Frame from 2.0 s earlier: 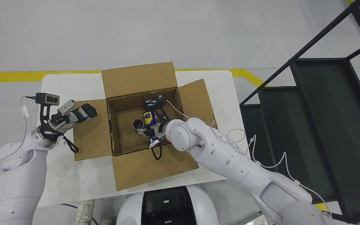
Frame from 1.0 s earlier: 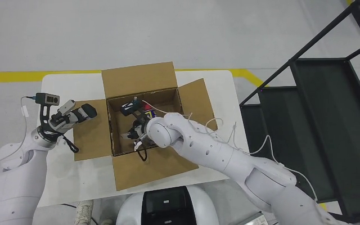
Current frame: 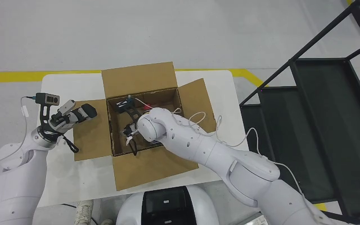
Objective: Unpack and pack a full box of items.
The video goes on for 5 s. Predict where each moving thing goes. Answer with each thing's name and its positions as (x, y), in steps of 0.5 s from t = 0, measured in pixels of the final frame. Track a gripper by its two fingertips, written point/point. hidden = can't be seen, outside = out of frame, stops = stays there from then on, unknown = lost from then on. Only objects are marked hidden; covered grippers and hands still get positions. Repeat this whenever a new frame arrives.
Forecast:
dark metal tube: hidden hidden hidden hidden (144, 122) (155, 120) (164, 118) (189, 107) (219, 97) (224, 105) (230, 112)
robot's right gripper: (118, 135)/(145, 120) (120, 136)/(147, 121) (128, 131)/(139, 125) (123, 130)/(133, 124) (134, 127)/(145, 120) (155, 123)/(166, 116) (156, 123)/(167, 116) (181, 108)/(192, 103) (225, 93)/(235, 94) (230, 102)/(238, 106) (226, 109)/(235, 114)

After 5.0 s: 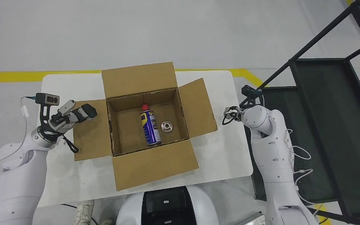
robot's right gripper: (226, 109)/(235, 114) (221, 111)/(229, 115) (221, 110)/(229, 115) (221, 99)/(242, 113) (212, 78)/(239, 88) (166, 94)/(198, 92) (157, 107)/(187, 103) (157, 108)/(187, 104) stops

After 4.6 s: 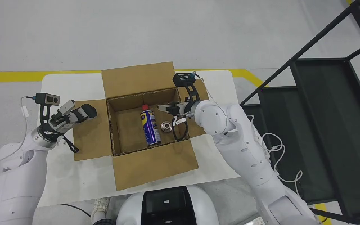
WD-40 spray can: (150, 125) (150, 125) (150, 125) (150, 125) (150, 125) (149, 125) (149, 125) (149, 125) (145, 123) (142, 120) (151, 117)
robot's right gripper: (157, 108)/(187, 104) (152, 110)/(182, 105) (138, 118)/(168, 109) (131, 130)/(160, 118) (132, 129)/(161, 117) (132, 133)/(160, 121) (132, 133)/(159, 122) (135, 133)/(159, 124) (137, 128)/(150, 124) (135, 124)/(149, 120) (144, 121)/(157, 115)

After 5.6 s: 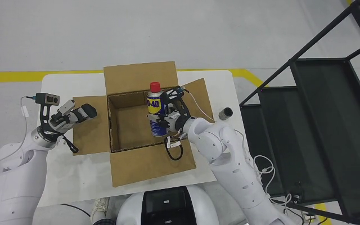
WD-40 spray can: (157, 110) (177, 106) (197, 101) (212, 101) (225, 103) (235, 107) (238, 113) (241, 119) (243, 124) (240, 123) (237, 123)
robot's right gripper: (149, 115)/(162, 109) (149, 115)/(162, 108) (180, 105)/(190, 100) (217, 108)/(222, 102) (226, 111)/(228, 104) (236, 107)/(238, 101) (245, 121)/(252, 115) (236, 126)/(246, 119) (234, 126)/(244, 121) (229, 127)/(241, 123) (228, 123)/(241, 120)

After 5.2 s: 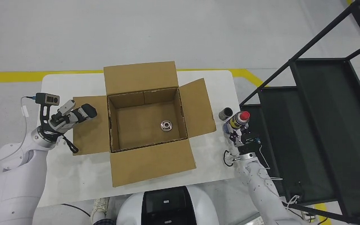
robot's right gripper: (228, 122)/(241, 120) (224, 124)/(240, 120) (225, 132)/(251, 123) (222, 132)/(251, 113) (184, 139)/(204, 108) (180, 138)/(199, 106) (169, 138)/(188, 105) (157, 138)/(173, 110) (157, 137)/(173, 110) (157, 139)/(173, 112) (154, 145)/(168, 120)

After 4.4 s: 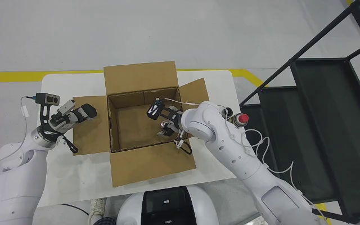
robot's right gripper: (157, 137)/(173, 110) (154, 144)/(168, 118) (153, 144)/(169, 120) (157, 131)/(163, 121) (154, 131)/(160, 122) (150, 138)/(166, 114) (150, 138)/(166, 114) (150, 138)/(166, 114) (150, 138)/(166, 114) (152, 138)/(169, 115) (154, 137)/(171, 115)

